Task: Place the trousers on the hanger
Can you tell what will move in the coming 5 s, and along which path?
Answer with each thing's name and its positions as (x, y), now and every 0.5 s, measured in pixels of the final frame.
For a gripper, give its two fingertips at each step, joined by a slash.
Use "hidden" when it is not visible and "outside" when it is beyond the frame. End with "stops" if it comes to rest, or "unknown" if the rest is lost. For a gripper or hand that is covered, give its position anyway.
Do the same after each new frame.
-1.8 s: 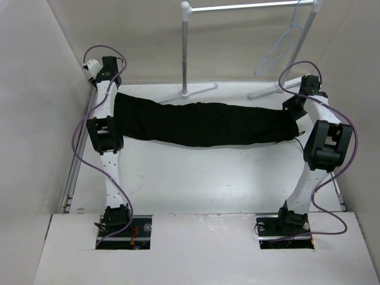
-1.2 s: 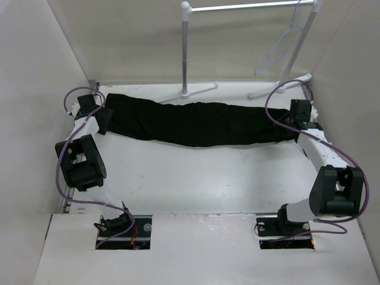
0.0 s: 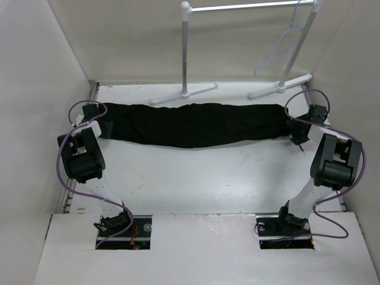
black trousers: (193, 124) (191, 137) (193, 144) (199, 149) (221, 146) (222, 148) (189, 152) (181, 154) (180, 154) (180, 158) (180, 161)
robot's left gripper: (112, 133)/(112, 131) (105, 150)/(106, 148) (101, 159)/(105, 149) (110, 148)/(116, 138) (156, 126)/(166, 119) (128, 132)/(136, 122) (110, 146)/(116, 134) (154, 138)/(163, 131) (150, 129)/(159, 124) (126, 151)/(134, 145) (179, 117)/(183, 115)
robot's right gripper: (287, 127)/(291, 138) (296, 138)/(296, 139) (294, 150)/(298, 168) (292, 150)/(292, 151) (329, 100)/(330, 102) (237, 94)/(238, 95) (141, 135)/(159, 136) (215, 119)/(218, 120) (221, 171)/(230, 175) (231, 168)/(234, 170) (234, 155)/(235, 155)

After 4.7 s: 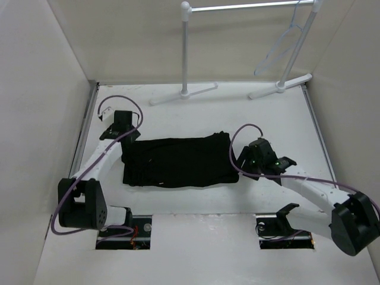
black trousers: (180, 161) (180, 161) (179, 159) (182, 157) (182, 157) (181, 158) (177, 159) (173, 160) stops
light blue wire hanger: (281, 46) (281, 46) (281, 46) (281, 46) (281, 46) (281, 46) (280, 47) (273, 58) (244, 117) (242, 130) (231, 140)
robot's left gripper: (124, 143)/(133, 135) (220, 132)/(223, 131) (228, 138)/(230, 137) (229, 135)/(236, 132) (180, 142)/(187, 138) (144, 162)/(151, 156) (132, 164)/(139, 158) (149, 126)/(159, 120) (214, 104)/(226, 102) (235, 123)/(243, 123) (237, 127)/(239, 127)
robot's right gripper: (232, 167)/(243, 173) (232, 166)/(232, 166) (235, 175)/(235, 176) (242, 161)/(247, 166) (268, 57)/(278, 66) (263, 47)/(272, 54) (264, 48)/(264, 48) (259, 58)/(259, 58) (231, 128)/(231, 128) (229, 143)/(229, 143) (231, 147)/(233, 148)

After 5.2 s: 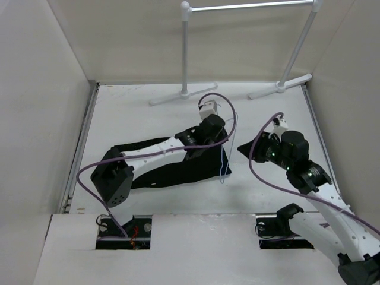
black trousers: (172, 160) (171, 160) (171, 160) (171, 160) (179, 159) (190, 156) (193, 155) (200, 141) (209, 139) (213, 145) (211, 140)
light blue wire hanger: (227, 144) (229, 149) (228, 150) (227, 152) (209, 154) (190, 155) (189, 155) (197, 132) (209, 120) (215, 123) (217, 121)
robot's left gripper: (226, 134)/(227, 134) (224, 141)/(226, 141) (219, 144)/(220, 144) (215, 149)/(217, 149) (202, 147)/(203, 146) (173, 154)/(175, 153) (186, 149)/(187, 148) (199, 122)/(201, 122) (212, 101)/(214, 101) (222, 110)/(224, 110) (220, 107)/(224, 107)
robot's right gripper: (238, 147)/(242, 148) (230, 147)/(234, 149) (220, 146)/(228, 150) (217, 145)/(223, 149) (223, 137)/(223, 138) (242, 142)/(242, 142) (243, 147)/(244, 148) (241, 140)/(250, 148) (239, 129)/(244, 128) (206, 139)/(213, 137) (203, 135)/(203, 135)

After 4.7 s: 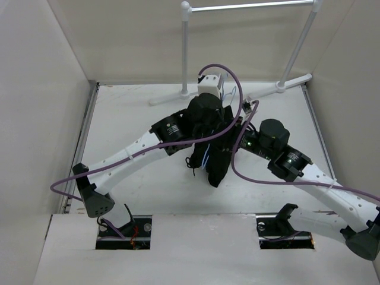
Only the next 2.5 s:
black trousers: (214, 145) (210, 135) (239, 110) (251, 78) (254, 72) (265, 75)
light blue wire hanger: (217, 122) (217, 120) (244, 79) (262, 44) (266, 41) (274, 46)
robot's left gripper: (222, 110)/(224, 110) (211, 103)/(222, 103) (174, 101)/(185, 97) (157, 138)/(168, 134) (152, 142)/(163, 137) (150, 143)/(161, 137)
robot's right gripper: (204, 136)/(208, 135) (206, 134)/(206, 134) (226, 96)/(226, 96) (244, 46)/(244, 46) (253, 43)/(253, 43) (253, 47)/(260, 55)

